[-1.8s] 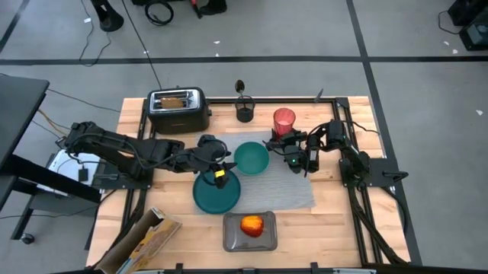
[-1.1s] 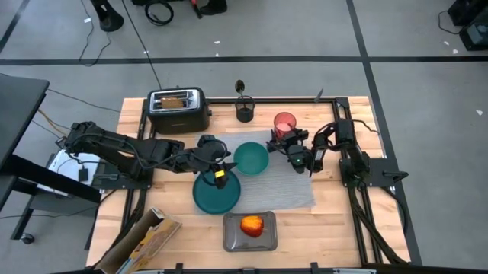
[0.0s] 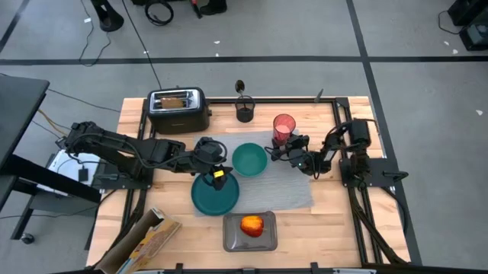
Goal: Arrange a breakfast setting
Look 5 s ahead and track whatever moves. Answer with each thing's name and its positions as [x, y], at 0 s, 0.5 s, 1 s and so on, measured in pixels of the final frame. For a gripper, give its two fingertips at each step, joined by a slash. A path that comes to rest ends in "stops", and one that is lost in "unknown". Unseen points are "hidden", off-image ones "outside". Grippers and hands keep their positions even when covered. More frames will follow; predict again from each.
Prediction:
red translucent cup: [284, 129] [284, 129] [284, 129] [285, 134] [287, 139] [287, 139] [286, 136] stops
robot's left gripper: [226, 160]/[232, 168] [227, 163]/[233, 170] [228, 164]/[233, 171] [228, 162]/[233, 169] [228, 162]/[233, 169] [226, 162]/[232, 169] [226, 162]/[231, 169] [226, 162]/[232, 169] [234, 173]/[236, 180] [230, 201]/[231, 208] [224, 214]/[223, 222]
robot's right gripper: [273, 138]/[287, 132] [278, 145]/[292, 137] [292, 171]/[301, 158] [293, 182]/[301, 168] [294, 189]/[300, 174] [299, 190]/[303, 174] [299, 183]/[302, 167] [299, 179]/[302, 163] [298, 179]/[299, 161] [274, 220]/[272, 198] [270, 235]/[282, 221]

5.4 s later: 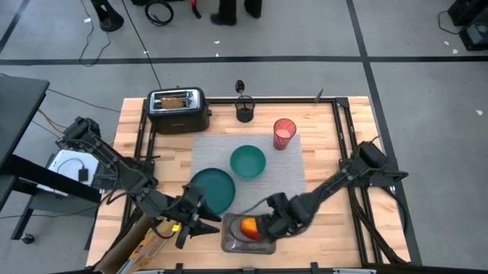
grey plastic tray: [249, 234] [249, 234] [259, 236] [281, 235] [314, 235] [326, 236] stops
red-yellow apple: [252, 228] [252, 228] [258, 231] [273, 234] [298, 239] [310, 241] stops
robot's left gripper: [222, 223]/[219, 232] [220, 228]/[216, 238] [221, 226]/[217, 237] [217, 226]/[211, 236] [218, 222]/[213, 231] [221, 215]/[216, 224] [213, 208]/[208, 218] [209, 205]/[204, 215] [208, 205]/[204, 215] [209, 203]/[204, 213] [211, 197]/[207, 207]
robot's right gripper: [268, 224]/[282, 221] [274, 223]/[282, 222] [277, 223]/[278, 223] [310, 212]/[310, 212] [340, 218]/[340, 218] [345, 219]/[347, 218] [324, 234]/[335, 225] [311, 251]/[324, 238] [318, 249]/[330, 234] [311, 238]/[323, 225] [318, 244]/[332, 230]

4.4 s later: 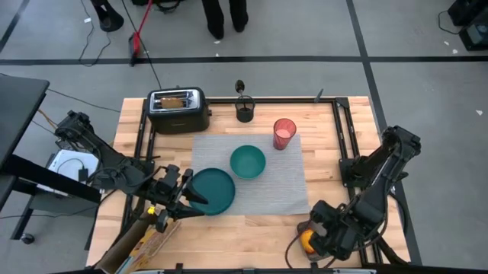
red-yellow apple: [310, 241] [310, 241] [310, 241] [310, 241] [310, 240] [312, 233] [315, 220] [296, 185] [277, 142] [272, 103] [251, 121]
robot's left gripper: [209, 203]/[204, 213] [210, 199]/[206, 209] [213, 192]/[210, 202] [215, 187]/[212, 197] [215, 187]/[213, 196] [215, 185]/[212, 195] [218, 164]/[217, 183] [223, 146]/[225, 165] [231, 128]/[236, 145] [245, 127]/[246, 142] [252, 132]/[252, 143]
robot's right gripper: [314, 241]/[327, 227] [317, 243]/[328, 231] [318, 241]/[333, 227] [310, 250]/[321, 233] [310, 249]/[321, 232] [313, 247]/[321, 231] [317, 239]/[327, 226] [296, 210]/[303, 201] [265, 147]/[272, 146] [266, 104]/[268, 97] [243, 131]/[243, 117]

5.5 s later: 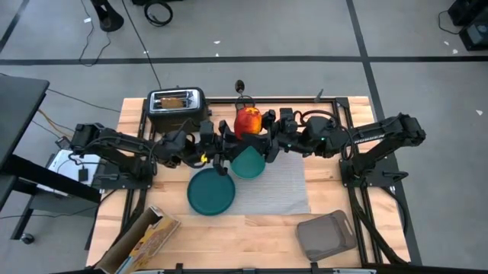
red-yellow apple: [248, 123] [251, 117] [261, 98] [253, 96] [250, 97] [251, 97] [252, 99] [248, 104] [236, 112] [225, 128] [215, 140]
robot's left gripper: [251, 135]/[251, 141] [249, 132]/[249, 138] [239, 113]/[240, 119] [242, 109]/[242, 115] [240, 108]/[240, 112] [242, 109]/[242, 110] [241, 108]/[241, 109] [232, 108]/[232, 109] [215, 106]/[215, 107] [210, 126]/[210, 126] [210, 141]/[211, 142]
robot's right gripper: [240, 132]/[242, 119] [242, 127]/[244, 114] [254, 104]/[255, 93] [245, 99]/[245, 91] [243, 99]/[242, 91] [243, 99]/[243, 91] [240, 103]/[243, 92] [240, 110]/[243, 97] [247, 115]/[253, 100] [266, 119]/[276, 103] [269, 130]/[280, 115]

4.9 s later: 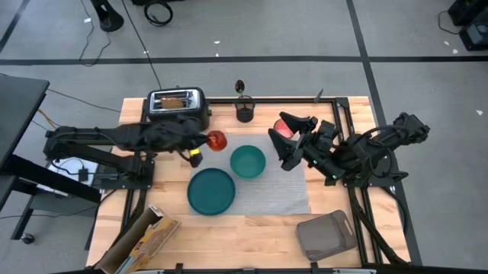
robot's left gripper: [209, 138]/[209, 139] [208, 139]/[209, 139] [208, 138]/[208, 139] [208, 139]/[209, 141] [209, 136]/[211, 138] [206, 137]/[208, 139] [199, 127]/[204, 132] [191, 106]/[194, 113] [196, 106]/[198, 114] [207, 85]/[212, 91] [213, 84]/[219, 89]
robot's right gripper: [269, 128]/[280, 112] [272, 138]/[284, 122] [272, 137]/[285, 122] [273, 137]/[285, 123] [272, 137]/[285, 123] [271, 138]/[285, 123] [269, 132]/[287, 115] [251, 115]/[264, 99] [242, 92]/[251, 79] [236, 85]/[242, 75] [235, 88]/[239, 82]

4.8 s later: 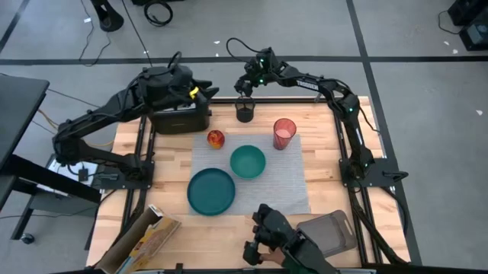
dark metal spoon: [242, 97] [241, 94] [239, 91] [256, 125] [273, 158] [282, 176] [286, 185] [289, 189] [288, 185] stops
robot's left gripper: [213, 84]/[219, 89] [213, 84]/[219, 89] [206, 81]/[211, 87] [203, 89]/[208, 96] [202, 100]/[205, 109] [204, 112]/[206, 123] [203, 110]/[205, 121] [202, 103]/[205, 114] [202, 102]/[205, 112] [201, 103]/[204, 113] [190, 103]/[195, 110]
robot's right gripper: [234, 87]/[239, 79] [236, 88]/[237, 85] [237, 80]/[238, 80] [248, 66]/[248, 66] [273, 118]/[274, 118] [287, 170]/[287, 170] [290, 177]/[291, 177] [288, 172]/[288, 172] [289, 167]/[289, 167] [287, 166]/[291, 165] [281, 152]/[285, 150]

